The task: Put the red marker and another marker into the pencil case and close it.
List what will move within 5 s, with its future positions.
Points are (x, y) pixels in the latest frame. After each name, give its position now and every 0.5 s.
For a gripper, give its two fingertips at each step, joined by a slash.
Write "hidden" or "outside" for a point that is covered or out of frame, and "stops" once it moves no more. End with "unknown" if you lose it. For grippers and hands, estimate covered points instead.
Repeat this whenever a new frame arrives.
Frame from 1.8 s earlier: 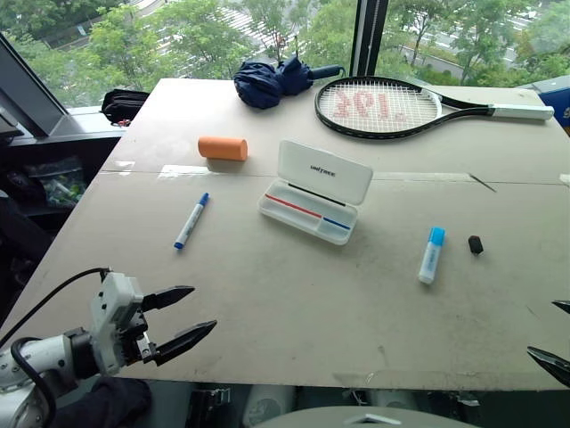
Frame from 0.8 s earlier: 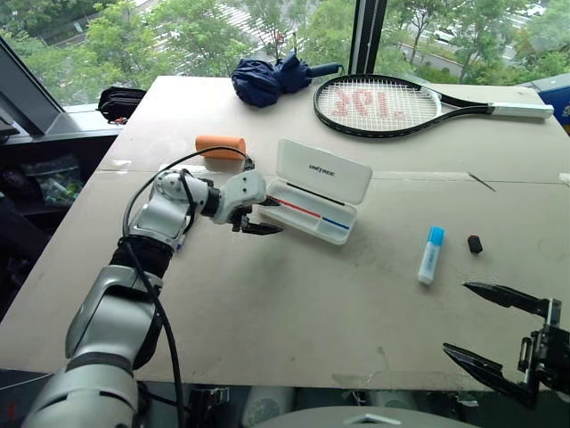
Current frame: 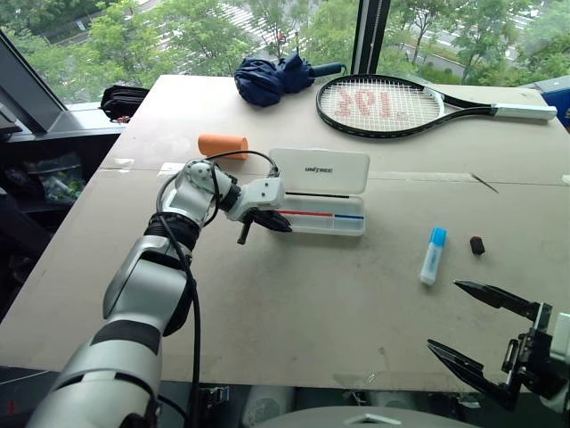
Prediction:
white plastic pencil case: (318, 193) (327, 202) (337, 210) (340, 214) (340, 214) (342, 214) (343, 214) (343, 214) (338, 215) (334, 216) (333, 217)
white marker with dark blue cap: hidden hidden (191, 221) (191, 221) (191, 221) (213, 222) (263, 225) (288, 226) (282, 226) (276, 226) (266, 225)
left gripper: (289, 224)/(292, 230) (312, 229)/(315, 244) (335, 235)/(337, 258) (303, 226)/(310, 247) (227, 219)/(244, 229) (183, 221)/(197, 223) (200, 215)/(220, 215) (233, 207)/(268, 210) (241, 214)/(275, 218) (249, 221)/(283, 226) (249, 223)/(278, 226)
right gripper: (453, 282)/(427, 341) (461, 285)/(433, 341) (470, 288)/(439, 341) (462, 280)/(433, 333) (439, 268)/(416, 324) (428, 263)/(409, 320) (429, 264)/(409, 320) (431, 266)/(411, 320) (433, 265)/(411, 320) stops

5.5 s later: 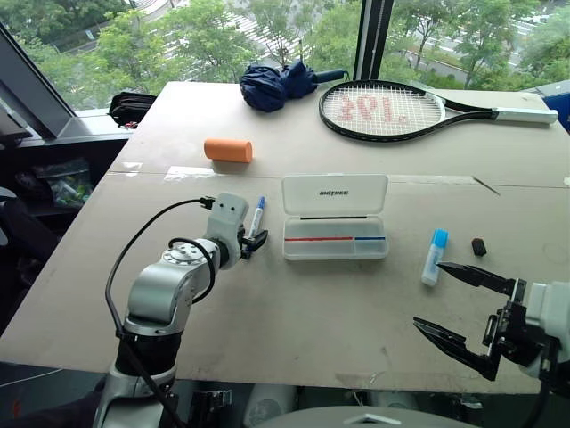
white marker with dark blue cap: (255, 225) (236, 227) (289, 230) (319, 230) (330, 227) (329, 224) (330, 225) (328, 224) (328, 224) (333, 224) (326, 223)
thick translucent marker with light blue cap: (433, 257) (433, 257) (439, 259) (437, 258) (433, 257) (431, 256) (418, 254) (343, 247) (315, 246) (319, 249) (312, 249)
small black and red eraser: (477, 246) (477, 246) (483, 249) (481, 248) (477, 245) (476, 244) hidden hidden hidden (484, 248) (453, 239)
left gripper: (243, 227)/(267, 231) (230, 227)/(242, 230) (281, 227)/(288, 235) (312, 227)/(317, 234) (315, 229)/(318, 250) (298, 239)/(301, 286) (288, 256)/(296, 303) (251, 266)/(267, 309) (239, 269)/(256, 312) (250, 269)/(265, 316) (269, 271)/(283, 321)
right gripper: (436, 264)/(413, 318) (437, 264)/(413, 318) (448, 266)/(422, 318) (461, 263)/(431, 314) (463, 263)/(429, 292) (448, 261)/(421, 261) (425, 249)/(413, 255) (346, 239)/(343, 253) (321, 225)/(321, 248) (377, 201)/(370, 228) (395, 213)/(389, 231)

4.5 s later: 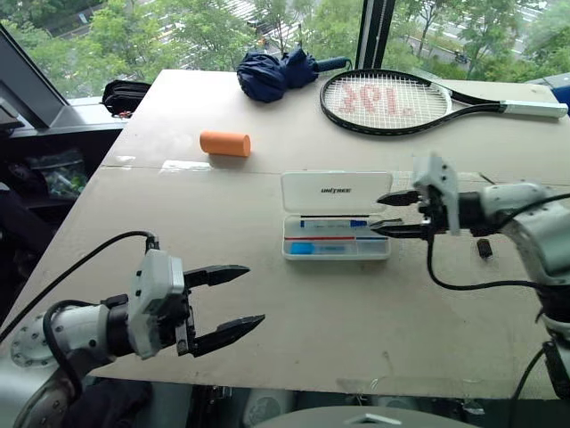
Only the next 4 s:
white plastic pencil case: (337, 216) (329, 216) (322, 216) (325, 216) (326, 216) (322, 217) (321, 229) (328, 237) (332, 237)
white marker with dark blue cap: (333, 224) (326, 223) (320, 223) (323, 223) (324, 223) (321, 223) hidden hidden hidden
thick translucent marker with light blue cap: (319, 249) (312, 249) (305, 249) (309, 249) (310, 249) (307, 249) hidden hidden hidden
small black and red eraser: (484, 248) (453, 239) (422, 230) (372, 242) (368, 241) (365, 241) hidden hidden hidden
left gripper: (250, 269)/(265, 316) (269, 271)/(283, 321) (289, 272)/(301, 326) (265, 280)/(278, 332) (255, 278)/(271, 329) (235, 263)/(257, 306) (229, 259)/(255, 298) (236, 266)/(260, 306) (234, 278)/(256, 314)
right gripper: (377, 201)/(370, 228) (395, 213)/(389, 231) (414, 225)/(409, 234) (365, 236)/(363, 250) (378, 205)/(377, 214) (359, 176)/(357, 182) (341, 207)/(341, 213) (364, 228)/(361, 241) (414, 235)/(403, 262)

